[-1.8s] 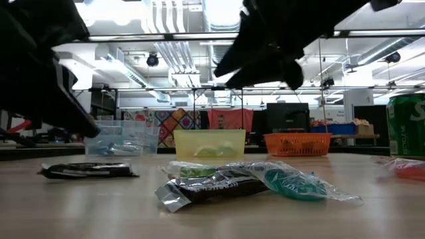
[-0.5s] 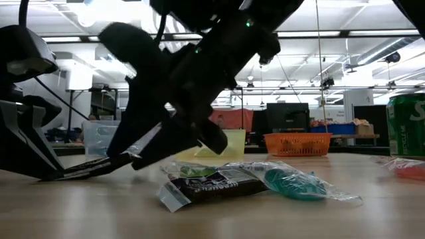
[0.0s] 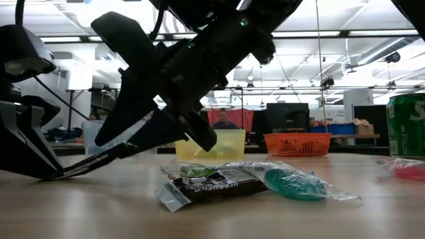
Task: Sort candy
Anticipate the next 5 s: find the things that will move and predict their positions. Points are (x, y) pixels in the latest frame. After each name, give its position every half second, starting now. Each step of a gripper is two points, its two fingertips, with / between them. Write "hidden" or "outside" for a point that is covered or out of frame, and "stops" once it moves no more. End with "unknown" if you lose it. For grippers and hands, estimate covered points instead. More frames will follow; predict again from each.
dark brown chocolate bar: (88, 164) (88, 165) (123, 141) (220, 90) (276, 113) (290, 142) (291, 147) stops
lime green wrapped candy: (195, 171) (195, 171) (195, 171) (195, 171) (195, 171) (195, 171) (195, 171) (195, 171) (195, 170) (195, 167) (197, 134)
robot's left gripper: (56, 175)/(52, 177) (59, 169)/(56, 170) (57, 145)/(53, 146) (75, 67)/(72, 66) (87, 54)/(85, 53) (87, 57)/(85, 56) (95, 45)/(93, 42) (131, 81)/(130, 74) (175, 132)/(184, 135) (178, 165)/(187, 172) (180, 147)/(180, 148)
robot's right gripper: (101, 143)/(118, 153) (108, 146)/(109, 147) (123, 127)/(124, 127) (225, 71)/(225, 71) (280, 98)/(280, 98) (287, 121)/(291, 120) (276, 99)/(284, 99) (266, 58)/(273, 62) (260, 43)/(266, 51) (259, 54)/(265, 61) (240, 64)/(248, 73)

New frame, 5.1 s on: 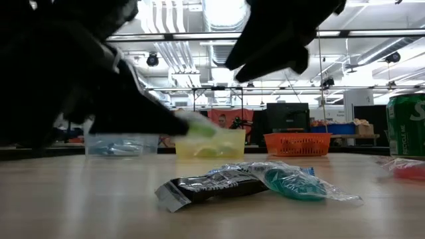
lime green wrapped candy: (197, 127) (200, 98) (208, 74) (211, 69) (208, 84) (212, 112) (222, 144) (224, 150) stops
robot's left gripper: (183, 129)/(183, 129) (185, 87)/(185, 88) (194, 69)/(194, 69) (196, 60)/(197, 61) (177, 67)/(182, 70) (141, 73)/(145, 77) (117, 74)/(119, 78) (96, 68)/(86, 62) (98, 48)/(80, 31) (110, 34)/(92, 17) (119, 43)/(103, 29)
robot's right gripper: (229, 70)/(237, 80) (210, 86)/(218, 101) (195, 65)/(203, 86) (196, 67)/(196, 70) (200, 84)/(200, 84) (220, 111)/(220, 111) (225, 118)/(230, 120) (214, 88)/(222, 92) (223, 71)/(229, 78) (284, 61)/(287, 74) (317, 94)/(308, 98)

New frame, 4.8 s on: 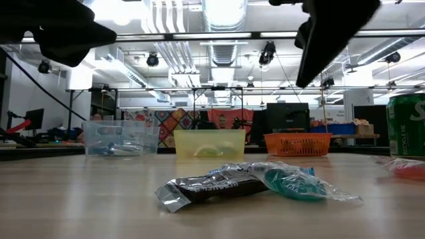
blue and white candy bar: (261, 173) (261, 173) (261, 173) (265, 173) (268, 172) (244, 125) hidden hidden (118, 147) stops
robot's left gripper: (112, 36)/(94, 20) (157, 63)/(146, 55) (219, 123)/(212, 125) (245, 166)/(240, 174) (241, 177)/(239, 180) (220, 127)/(218, 128) (139, 86)/(141, 87) (114, 114)/(117, 114) (113, 115)/(121, 115) (121, 68)/(125, 64) (107, 37)/(103, 27)
robot's right gripper: (305, 78)/(301, 86) (334, 116)/(321, 118) (328, 128)/(316, 131) (326, 127)/(316, 132) (324, 125)/(314, 131) (300, 106)/(295, 114) (236, 70)/(241, 78) (227, 71)/(234, 79) (222, 64)/(230, 74) (183, 11)/(193, 24) (330, 64)/(339, 79)

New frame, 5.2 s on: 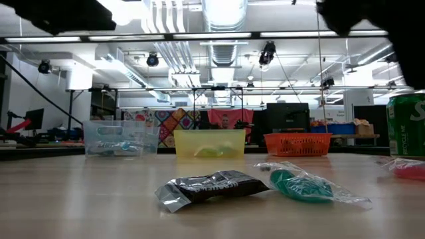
pink wrapped candy: (408, 169) (408, 169) (407, 169) (396, 163) (338, 131) (231, 93) (203, 118) (189, 152) stops
robot's left gripper: (113, 27)/(110, 19) (140, 40)/(134, 39) (135, 42)/(128, 38) (129, 44)/(123, 38) (132, 35)/(128, 26) (135, 25)/(130, 12) (136, 33)/(133, 21) (138, 41)/(135, 31) (140, 61)/(137, 51) (158, 62)/(154, 53) (165, 34)/(164, 24)
robot's right gripper: (412, 84)/(420, 88) outside (406, 140)/(423, 140) (375, 174)/(389, 176) (323, 133)/(323, 133) (206, 85)/(206, 85) (208, 105)/(210, 105) (206, 108)/(210, 110) (204, 99)/(205, 102) (238, 84)/(231, 93) (234, 102)/(220, 115)

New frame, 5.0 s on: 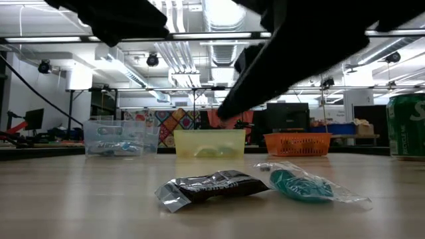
dark brown chocolate bar: (212, 188) (197, 188) (182, 150) (186, 114) (216, 83) (257, 80) (289, 114) (300, 142) stops
robot's left gripper: (165, 34)/(164, 24) (164, 27)/(163, 17) (164, 27)/(163, 17) (159, 19)/(155, 6) (145, 6)/outside outside (107, 4)/outside stops
robot's right gripper: (234, 102)/(220, 115) (217, 209)/(205, 194) (189, 183)/(188, 181) (182, 96)/(182, 97) (220, 73)/(220, 74) (248, 74)/(248, 74) (291, 117)/(293, 117) (283, 116)/(290, 116) (267, 98)/(272, 104) (273, 93)/(279, 103) (284, 131)/(292, 137)

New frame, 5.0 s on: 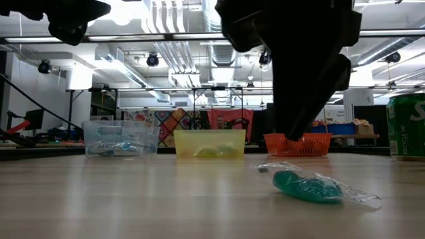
teal wrapped candy: (311, 186) (302, 175) (274, 134) (218, 79) (171, 62) (210, 114) (216, 150) stops
robot's right gripper: (284, 131)/(292, 137) (268, 186)/(278, 184) (258, 158)/(258, 158) (200, 51)/(200, 51) (164, 57)/(164, 57) (203, 110)/(203, 110) (210, 121)/(216, 123) (195, 89)/(201, 98) (344, 115)/(349, 123) outside outside

